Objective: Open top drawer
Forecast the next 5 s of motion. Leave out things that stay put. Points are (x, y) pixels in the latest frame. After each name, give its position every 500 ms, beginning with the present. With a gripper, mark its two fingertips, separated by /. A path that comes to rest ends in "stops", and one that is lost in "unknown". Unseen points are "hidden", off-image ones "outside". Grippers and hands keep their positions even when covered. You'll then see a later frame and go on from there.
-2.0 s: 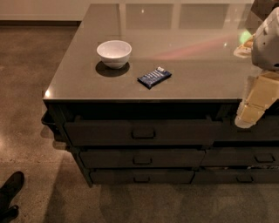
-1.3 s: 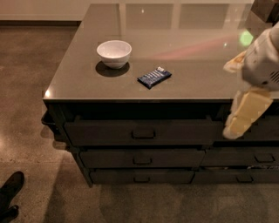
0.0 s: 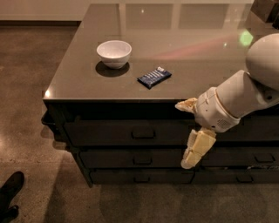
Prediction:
dark gray drawer with metal handle: (142, 111) (142, 111) (142, 111) (142, 111) (142, 111) (142, 111) (142, 111) (142, 111) (142, 111) (142, 117) (143, 122)
robot gripper: (176, 106)/(185, 167) (164, 111)/(174, 168) (159, 112)/(168, 167) (157, 111)/(167, 165) (156, 111)/(165, 162) (157, 113)/(167, 163) (158, 115)/(168, 163) (157, 117)/(168, 164) (155, 117)/(166, 164) (158, 124)/(167, 176) (159, 130)/(168, 183)

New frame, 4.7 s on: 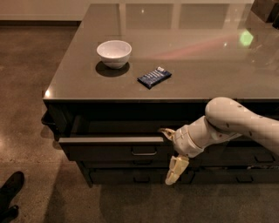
dark gray drawer with metal handle: (143, 122) (143, 122) (143, 126) (143, 133) (143, 137) (143, 139) (143, 141) (143, 143) (143, 150) (144, 153) (144, 154)
robot gripper: (159, 130)/(168, 183) (159, 129)/(168, 184) (163, 135)/(173, 192) (170, 144)/(181, 205) (170, 148)/(180, 208) (165, 149)/(177, 207) (163, 152)/(175, 209) (163, 157)/(176, 215) (165, 163)/(178, 221) (167, 166)/(182, 221) (168, 172)/(184, 221)

